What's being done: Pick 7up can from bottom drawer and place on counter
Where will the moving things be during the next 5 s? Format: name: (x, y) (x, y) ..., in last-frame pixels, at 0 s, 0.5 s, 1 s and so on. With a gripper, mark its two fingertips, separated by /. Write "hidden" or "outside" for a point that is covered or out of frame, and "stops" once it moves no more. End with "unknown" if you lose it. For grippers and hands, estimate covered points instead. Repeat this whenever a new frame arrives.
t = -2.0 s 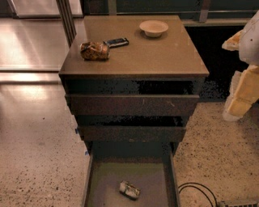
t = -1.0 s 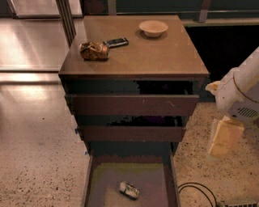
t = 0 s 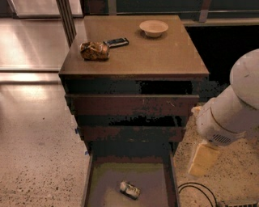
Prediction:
robot gripper: (192, 177)/(192, 110) (177, 188)/(179, 124) (168, 198)/(172, 138) (166, 201)/(170, 144) (161, 204)/(164, 154) (154, 205)/(156, 165) (149, 205)/(152, 172) (144, 205)/(150, 178) (140, 205)/(147, 179) (130, 205)/(139, 177) (126, 205)/(136, 180)

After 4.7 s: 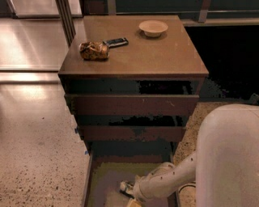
robot gripper: (127, 205)/(137, 177) (125, 205)/(136, 181) (122, 205)/(132, 183) (119, 205)/(128, 183) (116, 205)/(123, 183) (119, 203)/(127, 180) (122, 199)/(130, 177) (121, 200)/(130, 179) (120, 202)/(128, 181) (119, 203)/(127, 184) (121, 200)/(127, 186)

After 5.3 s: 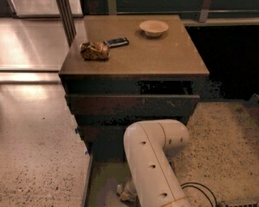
silver-green 7up can: (127, 193) (126, 192) (123, 188) (119, 177) (112, 167) (107, 163) (105, 150) (106, 131) (113, 106) (119, 87) (119, 82)
robot gripper: (121, 198)/(127, 188) (121, 197)/(126, 187) (117, 193)/(123, 182) (114, 184)/(120, 172) (107, 174)/(113, 162) (102, 170)/(108, 158) (99, 158)/(105, 145) (100, 139)/(107, 125) (106, 114)/(113, 100) (111, 95)/(118, 81) (111, 91)/(119, 76)

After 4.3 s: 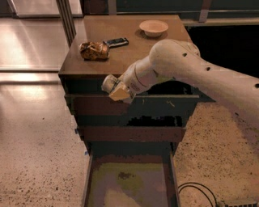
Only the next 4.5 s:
silver-green 7up can: (119, 89) (119, 84) (121, 62) (125, 35) (126, 25) (128, 36) (130, 48) (132, 58) stops
robot gripper: (110, 97)/(118, 82) (111, 92)/(118, 78) (114, 70)/(121, 56) (117, 43)/(124, 29) (118, 33)/(125, 19) (121, 43)/(127, 31) (122, 54)/(129, 42) (124, 63)/(131, 51) stops

